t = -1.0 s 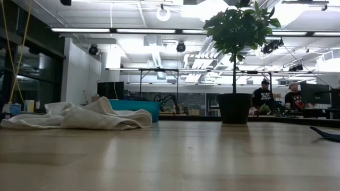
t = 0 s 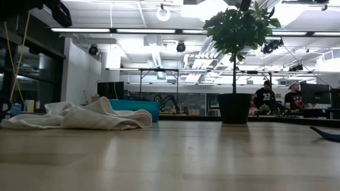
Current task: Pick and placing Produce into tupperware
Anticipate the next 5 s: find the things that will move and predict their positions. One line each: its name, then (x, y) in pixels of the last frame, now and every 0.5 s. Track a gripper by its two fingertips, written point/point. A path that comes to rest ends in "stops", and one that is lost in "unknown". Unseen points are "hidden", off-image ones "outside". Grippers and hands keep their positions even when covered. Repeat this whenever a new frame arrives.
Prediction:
robot's left gripper: outside outside outside (76, 31)/(74, 28) (77, 36)/(75, 33) stops
robot's right gripper: outside outside outside outside outside outside outside outside (269, 28)/(269, 28) (266, 47)/(266, 47) (266, 47)/(266, 47)

